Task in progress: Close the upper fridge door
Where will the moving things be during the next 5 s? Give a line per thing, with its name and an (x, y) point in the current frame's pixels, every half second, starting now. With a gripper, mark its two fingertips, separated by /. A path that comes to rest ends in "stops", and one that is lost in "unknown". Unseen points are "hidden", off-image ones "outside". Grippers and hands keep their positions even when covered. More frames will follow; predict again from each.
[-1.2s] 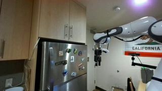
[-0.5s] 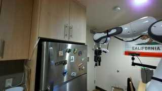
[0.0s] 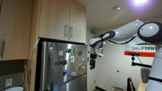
gripper: (93, 68)/(91, 69) (87, 72)/(86, 73) (82, 71)/(82, 72) (79, 71)/(79, 72) (75, 72)/(75, 72) (73, 72)/(73, 73) (73, 72)/(73, 73) (71, 73)/(71, 74) (68, 76)/(68, 77) (65, 76)/(65, 78) (65, 77)/(66, 78)

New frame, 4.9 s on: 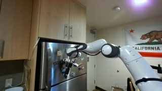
gripper: (65, 77)/(66, 78) (66, 77)/(67, 77) (66, 77)/(67, 77) (63, 78)/(62, 77) (60, 77)/(57, 76) (62, 77)/(58, 75) (63, 79)/(59, 76) (61, 81)/(52, 81) (66, 77)/(54, 79) (76, 72)/(66, 77) (80, 69)/(71, 75)

